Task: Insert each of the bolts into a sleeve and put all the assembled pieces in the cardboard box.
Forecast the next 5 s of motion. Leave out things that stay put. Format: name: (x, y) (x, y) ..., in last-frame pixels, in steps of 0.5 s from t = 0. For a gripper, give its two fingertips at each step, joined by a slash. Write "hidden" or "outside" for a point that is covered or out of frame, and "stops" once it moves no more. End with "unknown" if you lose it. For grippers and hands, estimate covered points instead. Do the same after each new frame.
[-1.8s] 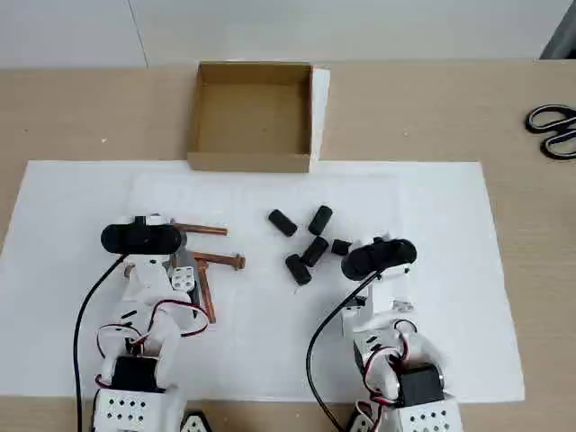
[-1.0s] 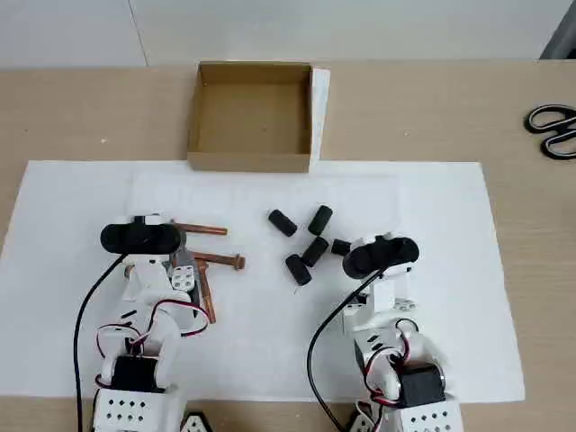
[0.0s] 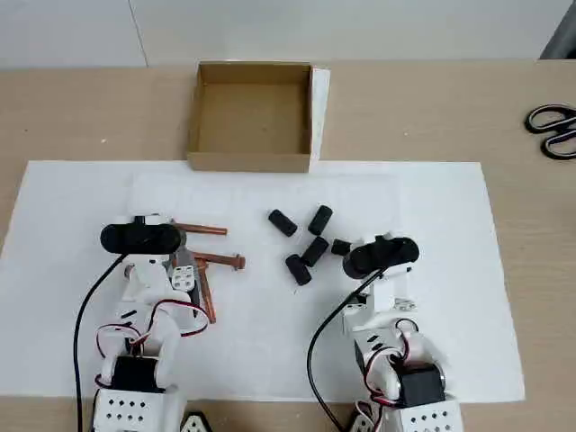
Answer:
left gripper: (173, 231)/(182, 230) (173, 231)/(182, 230) (173, 231)/(182, 230) (173, 231)/(182, 230) (173, 231)/(182, 230) (173, 231)/(182, 230) (173, 230)/(182, 229) (163, 231)/(172, 233) (145, 241)/(154, 243) (139, 242)/(149, 245) (137, 242)/(147, 244)
right gripper: (355, 249)/(364, 246) (355, 249)/(364, 246) (355, 249)/(364, 246) (355, 249)/(364, 246) (355, 249)/(364, 246) (355, 249)/(364, 246) (356, 249)/(365, 246) (375, 250)/(385, 247) (400, 262)/(411, 259) (399, 263)/(410, 261) (392, 262)/(403, 260)

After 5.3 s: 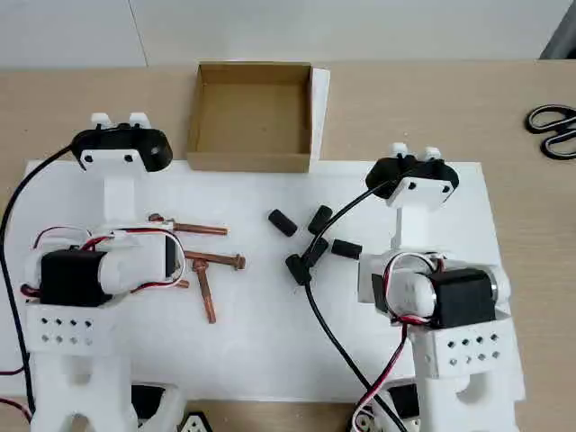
black sleeve: (298, 269) (298, 269) (298, 269) (298, 269) (298, 269) (298, 269) (298, 269) (298, 269) (298, 270) (304, 270) (319, 264)
left gripper: (135, 241)/(146, 243) (144, 239)/(155, 241) (153, 239)/(164, 241) (159, 239)/(170, 241) stops
right gripper: (388, 261)/(399, 259) (360, 262)/(372, 259) (334, 265)/(348, 259) (311, 265)/(330, 255) (289, 263)/(313, 250) (281, 273)/(307, 258) (282, 279)/(307, 263) (282, 282)/(307, 266) (284, 282)/(307, 267) (293, 280)/(313, 266) (309, 272)/(329, 260)

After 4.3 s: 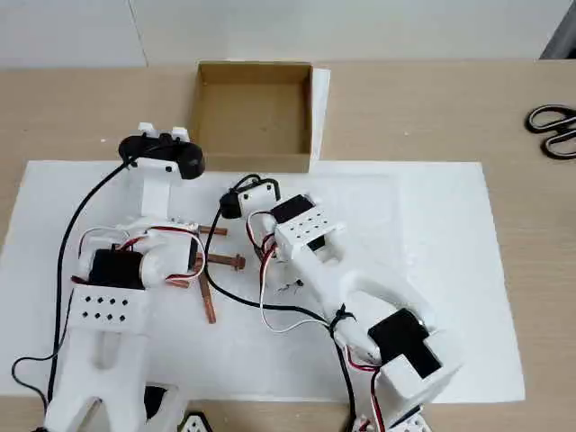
black sleeve: (298, 272) (313, 266) (329, 261) (344, 256) (350, 257) (356, 257) stops
left gripper: (163, 241)/(174, 243) (163, 241)/(174, 243) (163, 241)/(174, 243) (163, 241)/(174, 243) (159, 242)/(170, 244) (156, 243)/(167, 245) (154, 243)/(165, 245) (157, 250)/(168, 252) (155, 256)/(167, 257) (145, 250)/(156, 250) (148, 253)/(161, 253)
right gripper: (286, 283)/(307, 268) (302, 275)/(323, 262) (319, 267)/(339, 257) (335, 259)/(355, 251) (341, 260)/(361, 253) (346, 261)/(366, 254) stops

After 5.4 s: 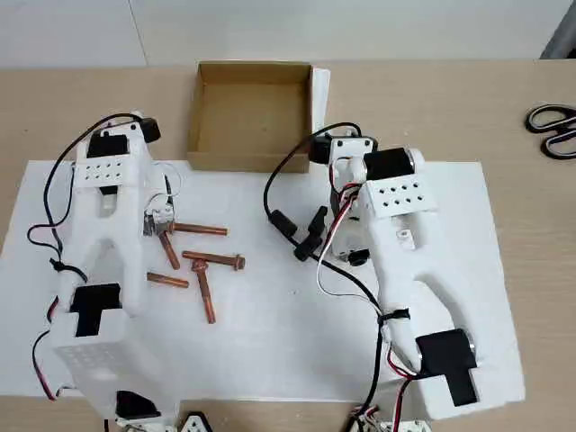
copper bolt: (165, 241) (165, 241) (165, 241) (165, 241) (165, 241) (165, 241) (159, 244) (144, 255) stops
left gripper: (146, 235)/(163, 234) (157, 234)/(170, 233) (163, 237)/(175, 237) (163, 237)/(176, 237) (164, 235)/(176, 234) (165, 232)/(177, 231) (157, 235)/(168, 232) (147, 221)/(159, 220) (141, 231)/(153, 231) (135, 241)/(146, 241) (129, 250)/(140, 252)

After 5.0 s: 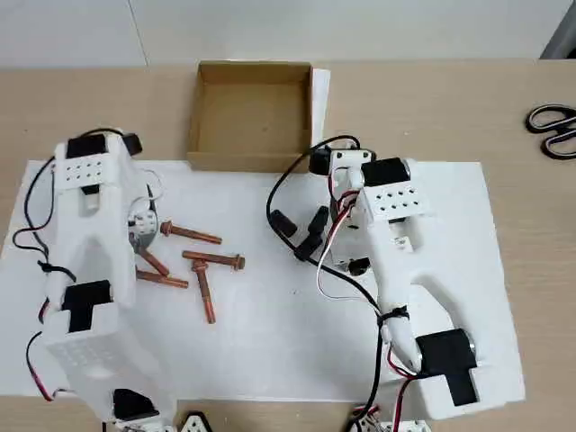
copper bolt: (144, 255) (144, 255) (144, 255) (144, 255) (143, 256) (142, 257) (142, 257) (139, 258) (136, 240) (132, 203) (161, 184)
copper bolt: (157, 278) (157, 278) (157, 278) (156, 279) (156, 281) (155, 283) (155, 284) (154, 300) (153, 310) stops
black sleeve: (356, 266) (356, 266) (356, 266) (356, 266) (356, 266) (356, 266) (356, 266) (356, 266) (356, 266) (356, 249) hidden
left gripper: (129, 250)/(140, 252) (126, 250)/(137, 250) (122, 250)/(135, 249) (121, 250)/(136, 248) (122, 252)/(140, 250) (123, 254)/(144, 252) (124, 254)/(143, 252) (127, 253)/(143, 252) (127, 233)/(141, 232) (123, 192)/(138, 190) (153, 170)/(167, 169)
right gripper: (346, 270)/(367, 263) (346, 270)/(367, 263) (346, 270)/(367, 263) (346, 270)/(367, 263) (346, 270)/(367, 263) (346, 270)/(367, 263) (346, 270)/(367, 263) (346, 270)/(367, 263) (346, 270)/(367, 263) (346, 252)/(367, 246) (346, 229)/(368, 223)

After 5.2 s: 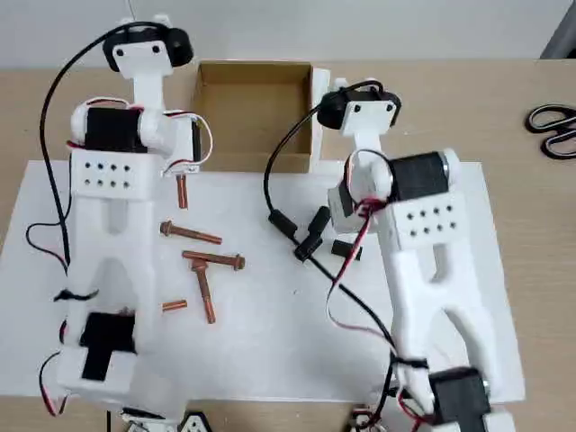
copper bolt: (181, 182) (184, 169) (187, 156) (187, 169) (186, 199) (192, 223) (214, 223) (221, 222) (228, 223) (234, 224) (239, 224)
left gripper: (174, 167)/(187, 167) (177, 157)/(191, 157) (180, 146)/(194, 146) (180, 161)/(196, 161) (180, 194)/(197, 193) (186, 220)/(204, 217) (210, 221)/(228, 215) (217, 220)/(235, 214) (224, 221)/(242, 214) (232, 222)/(250, 215) (236, 222)/(254, 216)
right gripper: (347, 221)/(368, 215) (332, 234)/(354, 226) (318, 246)/(340, 237) (306, 254)/(328, 243) (296, 258)/(317, 247) (282, 265)/(302, 252) (273, 270)/(294, 256) (269, 272)/(290, 258) (268, 270)/(289, 256) stops

